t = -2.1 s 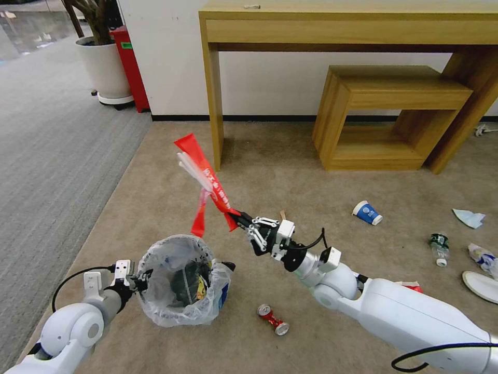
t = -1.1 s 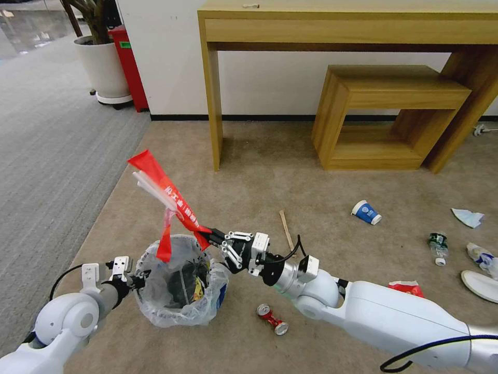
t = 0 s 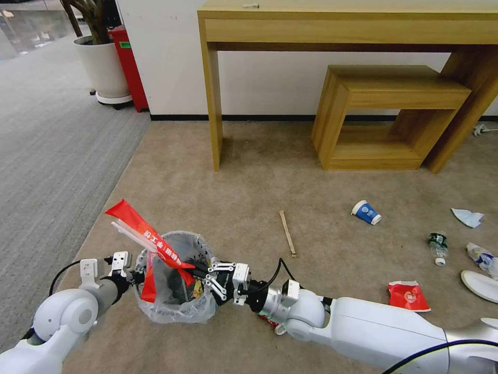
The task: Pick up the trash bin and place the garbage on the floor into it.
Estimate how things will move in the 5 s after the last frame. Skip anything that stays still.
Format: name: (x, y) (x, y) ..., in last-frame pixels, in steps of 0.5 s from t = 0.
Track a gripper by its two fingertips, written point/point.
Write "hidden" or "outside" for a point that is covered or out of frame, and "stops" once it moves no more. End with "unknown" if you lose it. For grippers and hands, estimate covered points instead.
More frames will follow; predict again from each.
trash bin with plastic liner: (178, 277) (181, 278) (183, 279) (185, 280) (185, 280) (185, 280) (186, 282) (182, 283) (172, 279) (162, 274) (160, 274)
long red plastic wrapper: (149, 245) (151, 247) (152, 250) (155, 254) (165, 267) (173, 277) (172, 279) (166, 280) (155, 276) (144, 271) (143, 272)
robot's left gripper: (150, 267)/(150, 267) (153, 268)/(153, 268) (156, 268)/(156, 268) (157, 269)/(158, 269) (159, 269)/(159, 269) (158, 268)/(158, 268) (159, 271)/(159, 271) (151, 281)/(151, 281) (135, 273)/(135, 273) (127, 270)/(127, 269) (125, 269)/(125, 269)
robot's right gripper: (183, 267)/(183, 267) (183, 270)/(183, 270) (183, 268)/(183, 269) (185, 271)/(185, 272) (187, 274)/(185, 278) (196, 267)/(185, 294) (204, 257)/(188, 296) (221, 227)/(202, 261) (267, 201)/(245, 228) (304, 222)/(282, 247) (329, 233)/(305, 254)

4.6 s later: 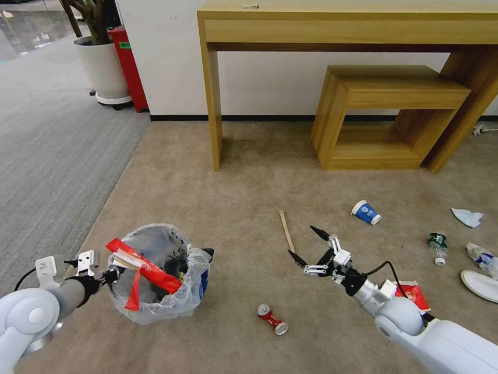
trash bin with plastic liner: (160, 273) (160, 275) (161, 276) (163, 276) (165, 275) (167, 274) (168, 273) (169, 272) (170, 271) stops
long red plastic wrapper: (142, 270) (143, 272) (144, 273) (146, 273) (147, 273) (149, 272) (150, 271) (151, 270) (152, 270) stops
robot's left gripper: (126, 269)/(126, 269) (126, 269)/(126, 269) (127, 270)/(127, 270) (129, 271)/(129, 271) (129, 271)/(129, 271) (132, 269)/(132, 269) (133, 268)/(133, 268) (135, 268)/(135, 267) (136, 267)/(136, 267) (138, 266)/(138, 266) (140, 266)/(140, 266)
robot's right gripper: (310, 228)/(289, 252) (332, 237)/(308, 257) (332, 273)/(311, 296) (321, 292)/(303, 319) (309, 302)/(293, 329) (305, 306)/(290, 333) (296, 309)/(282, 335) (288, 315)/(275, 343) (287, 319)/(275, 346) (286, 313)/(274, 337) (277, 314)/(271, 328)

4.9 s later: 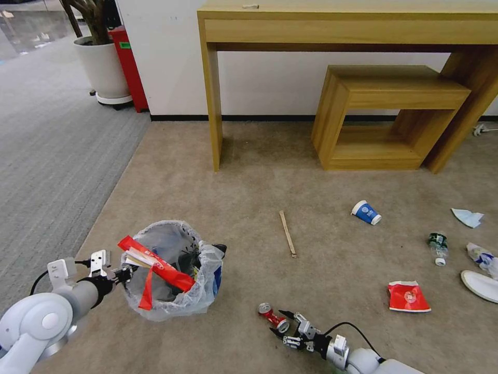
trash bin with plastic liner: (173, 270) (173, 272) (173, 273) (177, 279) (180, 285) (185, 288) (187, 290) (189, 290) stops
long red plastic wrapper: (155, 269) (156, 270) (156, 271) (160, 276) (163, 281) (168, 284) (170, 286) (172, 286) (174, 286) stops
crushed red can: (274, 318) (278, 311) (281, 304) (291, 285) (298, 269) (301, 250) (288, 223) (263, 220) (238, 219) (210, 221) (191, 229)
robot's left gripper: (139, 266)/(139, 266) (141, 266)/(141, 266) (141, 268)/(141, 268) (144, 273)/(144, 273) (147, 278)/(147, 278) (151, 280)/(151, 280) (152, 281)/(152, 281) (154, 281)/(155, 281) (157, 282)/(158, 282) stops
robot's right gripper: (280, 312)/(271, 330) (276, 315)/(271, 324) (280, 309)/(275, 318) (290, 287)/(284, 295) (297, 272)/(291, 280) (300, 250)/(293, 259) (289, 230)/(282, 239) (262, 219)/(255, 230) (238, 222)/(231, 235) (211, 225)/(204, 238) (191, 233)/(185, 248)

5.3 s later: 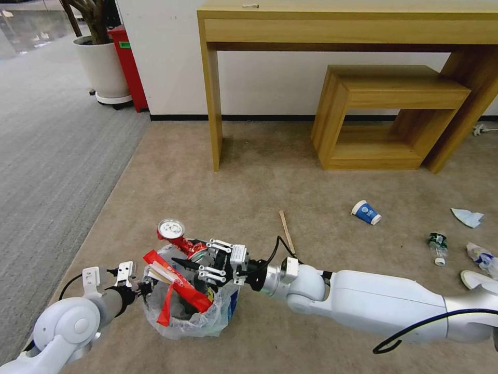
trash bin with plastic liner: (191, 289) (192, 288) (194, 287) (195, 287) (198, 287) (200, 288) (199, 289) (197, 290) (196, 288) (189, 283) (181, 278)
long red plastic wrapper: (176, 284) (177, 283) (178, 283) (179, 282) (181, 282) (184, 282) (184, 284) (183, 285) (181, 283) (175, 279) (166, 275)
crushed red can: (182, 240) (181, 258) (182, 263) (182, 269) (185, 281) (189, 295) (190, 298) (189, 299) (186, 297) (180, 292) (171, 287)
robot's left gripper: (158, 280)/(159, 280) (160, 279)/(160, 279) (162, 279)/(162, 279) (163, 278)/(163, 278) (165, 277)/(165, 277) (168, 277)/(168, 277) (168, 279)/(168, 279) (165, 280)/(165, 280) (162, 280)/(162, 280) (155, 275)/(155, 275) (147, 270)/(147, 270)
robot's right gripper: (183, 244)/(177, 259) (181, 261)/(175, 277) (180, 266)/(175, 282) (182, 272)/(177, 287) (188, 272)/(183, 289) (196, 262)/(184, 302) (197, 258)/(184, 299) (205, 223)/(187, 259) (227, 193)/(204, 221) (265, 180)/(240, 202) (302, 176)/(275, 193)

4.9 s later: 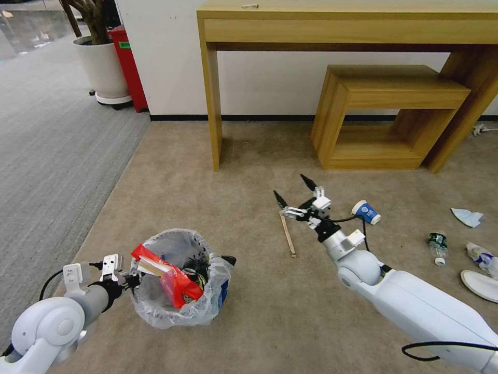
robot's right gripper: (298, 175)/(271, 192) (338, 194)/(310, 207) (363, 203)/(333, 214) (374, 210)/(343, 220) (394, 222)/(362, 230) (413, 241)/(379, 248) (411, 243)/(377, 250) stops

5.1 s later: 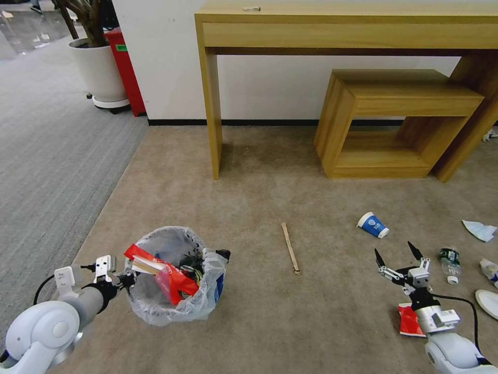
robot's right gripper: (409, 244)/(376, 251) (422, 268)/(389, 275) (426, 289)/(392, 296) (423, 311)/(390, 318) (423, 320)/(391, 328) (429, 326)/(396, 333) (425, 324)/(393, 331) (424, 326)/(392, 333) (425, 322)/(394, 331) stops

